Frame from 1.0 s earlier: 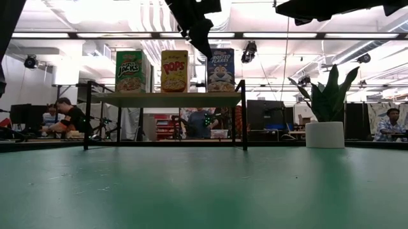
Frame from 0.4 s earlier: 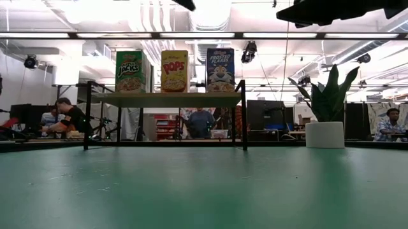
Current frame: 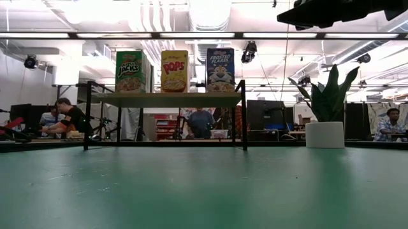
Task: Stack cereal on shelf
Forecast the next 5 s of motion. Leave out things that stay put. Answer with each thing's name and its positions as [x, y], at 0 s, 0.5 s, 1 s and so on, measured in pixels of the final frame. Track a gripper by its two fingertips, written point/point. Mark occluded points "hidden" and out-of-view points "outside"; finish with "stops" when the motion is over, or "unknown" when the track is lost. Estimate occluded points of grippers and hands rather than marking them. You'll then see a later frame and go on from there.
robot's left gripper: outside [96, 2]/[96, 2] [72, 1]/[72, 1] [73, 2]/[73, 2] [83, 21]/[83, 21] [87, 28]/[87, 28] [88, 31]/[88, 31] [89, 40]/[89, 40] [101, 53]/[101, 53] stops
robot's right gripper: [280, 16]/[279, 16] [281, 23]/[281, 23] [281, 22]/[281, 22] [291, 21]/[290, 21] [309, 16]/[309, 17] [323, 9]/[323, 10] [326, 23]/[326, 23] [324, 55]/[324, 55] [318, 62]/[318, 62] stops

